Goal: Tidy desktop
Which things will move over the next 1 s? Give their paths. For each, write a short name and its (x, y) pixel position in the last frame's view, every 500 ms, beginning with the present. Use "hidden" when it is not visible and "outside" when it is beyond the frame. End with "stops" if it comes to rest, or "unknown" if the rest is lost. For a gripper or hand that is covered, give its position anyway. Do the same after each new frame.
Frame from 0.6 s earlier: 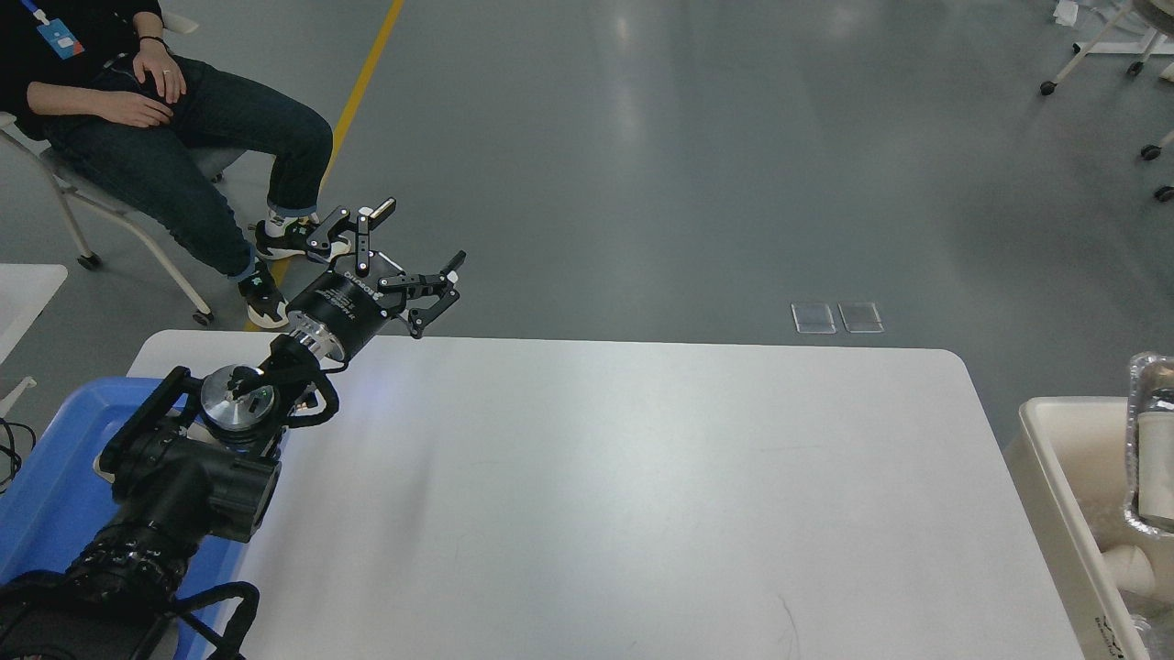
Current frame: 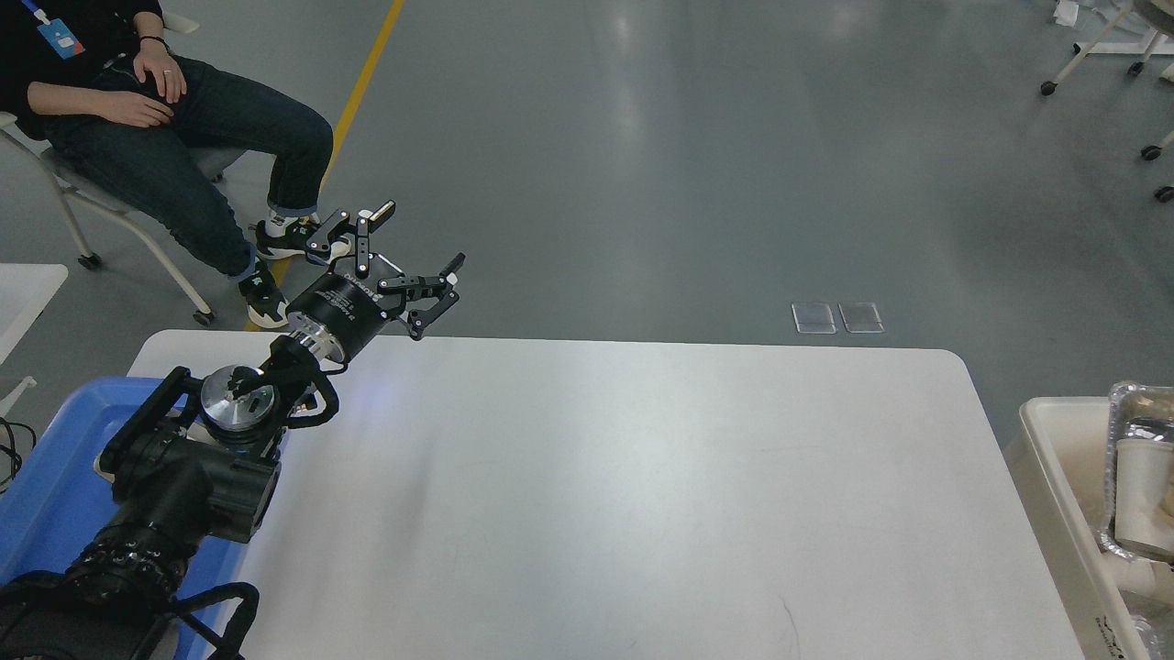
aluminum foil tray: (1143, 473) hidden (1123, 541)
white paper cup: (1145, 491) hidden (1115, 568)
crumpled brown paper: (1168, 499) (1134, 535) (1155, 605)

